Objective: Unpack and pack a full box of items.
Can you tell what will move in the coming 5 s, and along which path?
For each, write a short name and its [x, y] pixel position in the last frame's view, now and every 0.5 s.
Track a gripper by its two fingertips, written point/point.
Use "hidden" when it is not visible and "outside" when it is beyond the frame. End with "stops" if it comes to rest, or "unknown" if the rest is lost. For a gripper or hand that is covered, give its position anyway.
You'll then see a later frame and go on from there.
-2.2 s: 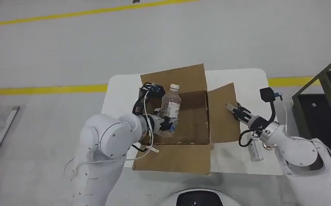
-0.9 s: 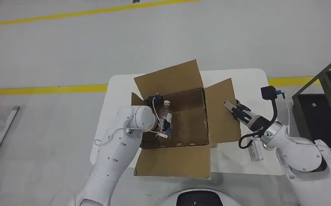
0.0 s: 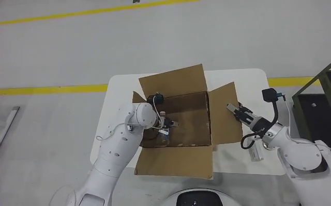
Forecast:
cardboard box: [180, 121] [189, 121] stops
robot's left gripper: [152, 125]/[179, 125] [155, 112]/[184, 123] [154, 104]/[186, 119] [153, 102]/[186, 118] [153, 102]/[186, 118] [142, 95]/[176, 109] [114, 92]/[152, 102] [108, 97]/[145, 104] stops
robot's right gripper: [227, 105]/[227, 105] [235, 109]/[235, 109] [252, 95]/[273, 97] [264, 95]/[298, 89] [262, 119]/[296, 112] [264, 142]/[297, 133] [263, 142]/[295, 133] [252, 152]/[283, 143] [249, 154]/[280, 146] [248, 152]/[265, 148] [248, 153]/[263, 150]

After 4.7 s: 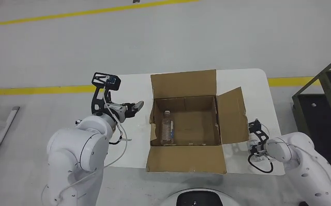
small spray bottle: [255, 147] [254, 147] [254, 144] [256, 126] [248, 105] [235, 102] [219, 97] [206, 93] [187, 104] [204, 102] [207, 106]
robot's left gripper: [108, 97]/[145, 104] [108, 97]/[145, 104] [108, 97]/[145, 104] [108, 97]/[145, 104] [108, 97]/[145, 104] [108, 97]/[145, 104] [98, 99]/[136, 103] [89, 105]/[126, 105] [86, 107]/[123, 106] [90, 106]/[126, 106] [91, 104]/[128, 104]
robot's right gripper: [248, 153]/[263, 148] [248, 153]/[263, 150] [251, 152]/[259, 150] [254, 129]/[261, 128] [240, 111]/[246, 109] [236, 110]/[242, 108] [212, 104]/[218, 101] [201, 101]/[207, 97] [184, 110]/[190, 107] [201, 108]/[208, 105] [206, 110]/[212, 108]

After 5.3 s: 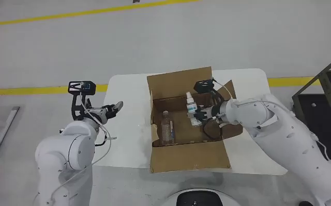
small spray bottle: [193, 110] [188, 113] [187, 119] [185, 123] [181, 125] [179, 125] [176, 125] [182, 124] [188, 123] stops
robot's right gripper: [189, 115]/[195, 114] [184, 118]/[190, 117] [185, 123]/[191, 122] [181, 127]/[188, 126] [178, 130]/[184, 129] [174, 130]/[186, 129] [173, 115]/[178, 115] [201, 104]/[201, 104] [204, 103]/[204, 103] [256, 86]/[256, 86] [271, 122]/[271, 122]

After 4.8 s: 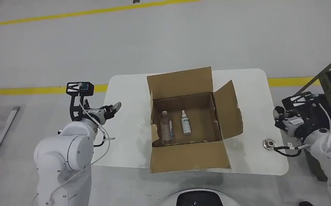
round metal flange: [269, 144] [269, 144] [269, 144] [269, 144] [269, 144] [269, 144] [269, 144] [269, 138] [268, 122] [267, 107] [254, 98]
robot's right gripper: [273, 111]/[273, 111] [271, 121]/[271, 121] [273, 130]/[273, 130] [271, 140]/[272, 139] [264, 143]/[273, 138] [267, 146]/[279, 140] [264, 146]/[276, 141] [264, 146]/[273, 142] [265, 144]/[270, 141] [270, 110]/[276, 107] [257, 102]/[262, 98]

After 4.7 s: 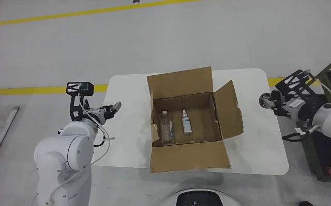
round metal flange: [266, 100] [246, 97] [226, 93] [204, 103] [198, 116] [195, 120] stops
robot's right gripper: [264, 101]/[270, 97] [257, 102]/[262, 98] [236, 92]/[242, 88] [197, 104]/[201, 99] [195, 117]/[198, 113] [194, 120]/[197, 116] [187, 123]/[198, 104] [188, 95]/[204, 72] [229, 63]/[229, 62] [251, 54]/[251, 54] [260, 86]/[260, 85]

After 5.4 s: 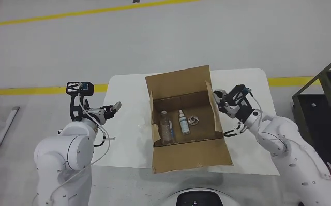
robot's left gripper: [86, 105]/[122, 105] [89, 105]/[125, 106] [130, 111]/[148, 125] [141, 117]/[141, 117] [158, 119]/[159, 119] [170, 120]/[170, 120] [169, 120]/[169, 120] [168, 119]/[168, 119] [161, 117]/[162, 118] [131, 106]/[155, 127] [123, 115]/[145, 141]
robot's right gripper: [212, 93]/[213, 93] [202, 106]/[202, 106] [202, 108]/[202, 108] [215, 92]/[215, 92] [234, 78]/[234, 78] [218, 74]/[219, 74] [208, 77]/[208, 77] [211, 81]/[211, 81] [209, 74]/[210, 74] [200, 73]/[200, 73] [198, 81]/[198, 80]

